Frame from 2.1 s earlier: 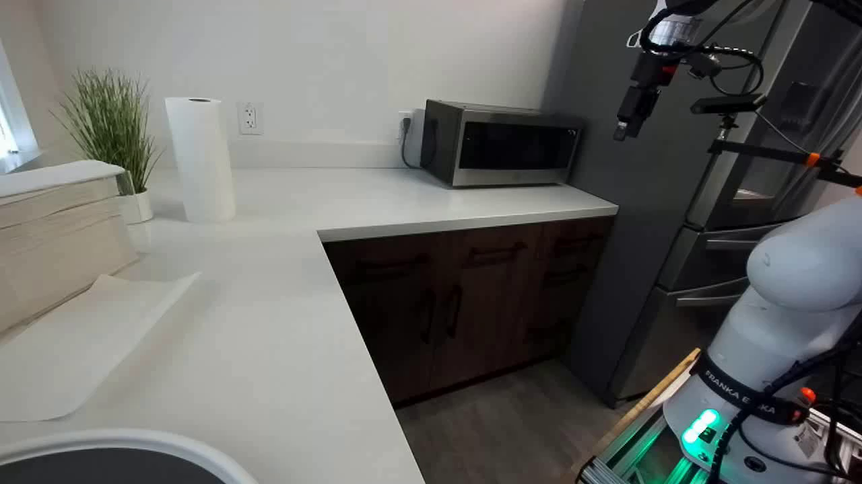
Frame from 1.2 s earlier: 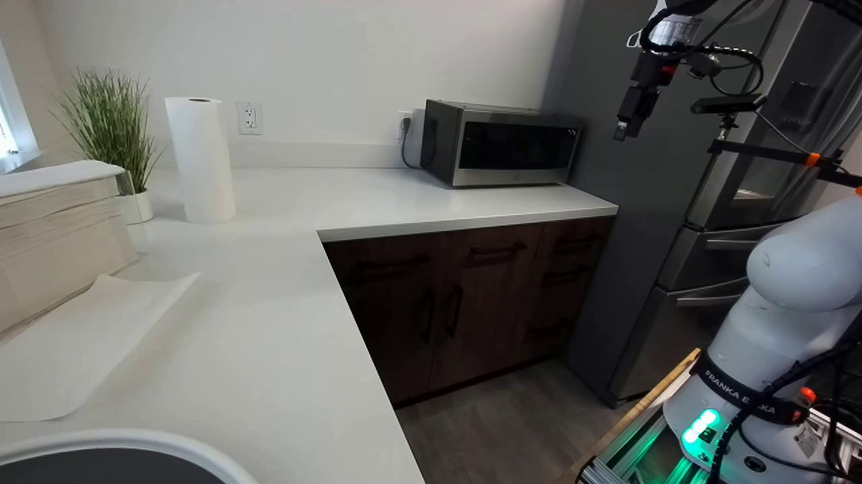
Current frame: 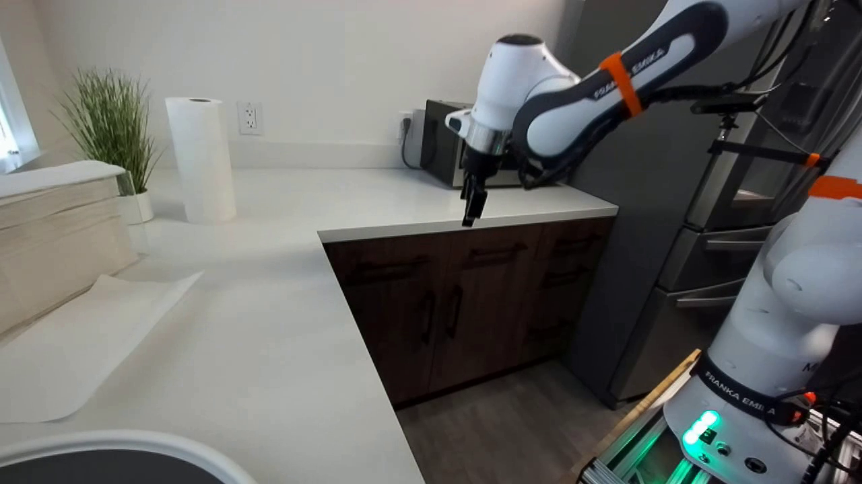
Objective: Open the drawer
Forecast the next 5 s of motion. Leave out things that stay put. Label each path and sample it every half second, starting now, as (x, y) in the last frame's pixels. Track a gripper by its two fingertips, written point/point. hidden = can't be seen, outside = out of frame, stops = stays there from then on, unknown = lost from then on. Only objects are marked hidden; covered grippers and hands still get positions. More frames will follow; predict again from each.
gripper: (465, 197)/(467, 222) (455, 209)/(458, 234) (454, 214)/(456, 239) (428, 237)/(432, 263) (415, 247)/(419, 272) (405, 252)/(411, 277) (400, 252)/(407, 276) (397, 259)/(405, 283) (397, 263)/(405, 287) (389, 283)/(399, 306) (392, 281)/(401, 304)

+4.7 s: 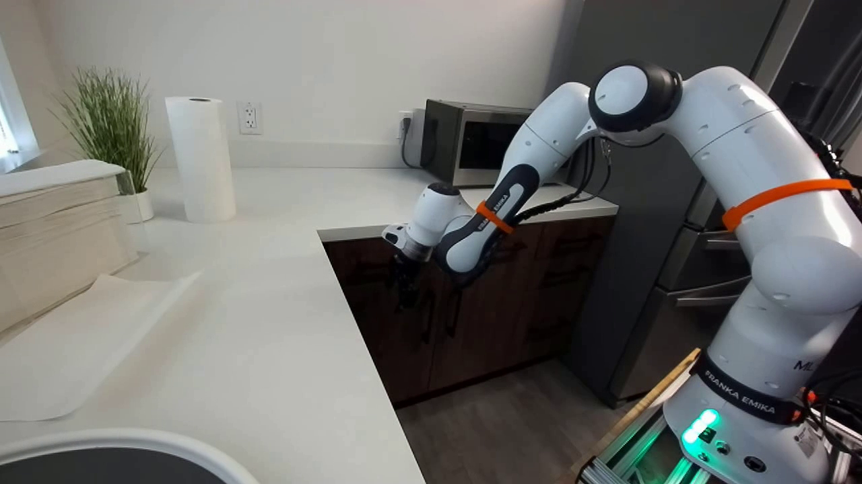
gripper: (389, 287)/(399, 311) (391, 273)/(400, 296) (390, 271)/(399, 294) (391, 269)/(400, 293) (403, 260)/(412, 284) (403, 257)/(412, 281) (400, 256)/(409, 281) (398, 259)/(408, 284) (397, 267)/(407, 292) (398, 271)/(409, 296) (405, 272)/(417, 297)

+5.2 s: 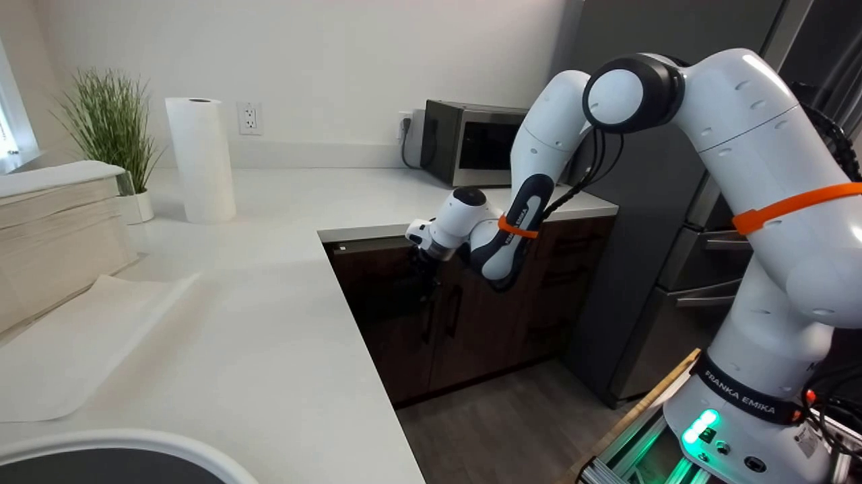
dark wooden drawer: (395, 266) (400, 270) (400, 270) (400, 270) (400, 270) (400, 270) (400, 270) (400, 270) (403, 273) (411, 281) (418, 289)
gripper: (409, 273)/(421, 298) (416, 282)/(430, 307) (418, 258)/(431, 285) (434, 253)/(441, 279) (441, 218)/(434, 233) (430, 220)/(425, 224) (428, 240)/(427, 240) (426, 251)/(426, 251) (421, 258)/(421, 258) (420, 271)/(420, 271) (433, 289)/(432, 289)

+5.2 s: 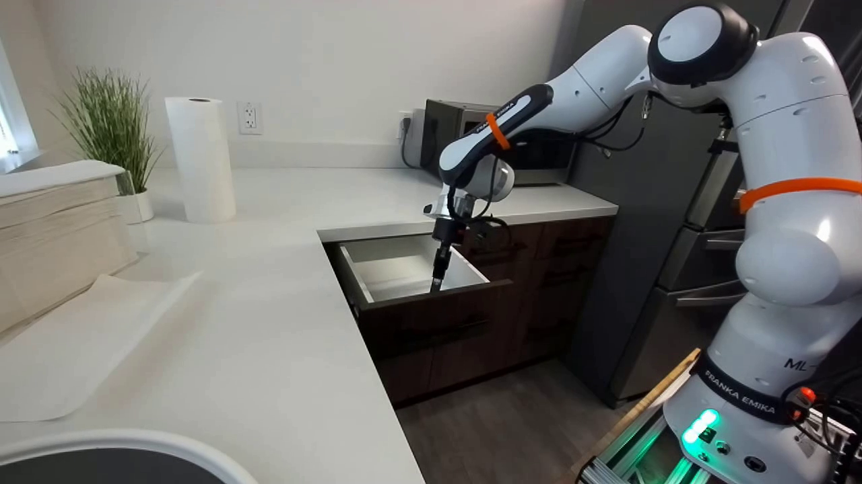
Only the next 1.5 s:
gripper: (436, 294)/(436, 294) (442, 264)/(441, 268) (454, 204)/(445, 217) (459, 189)/(446, 204)

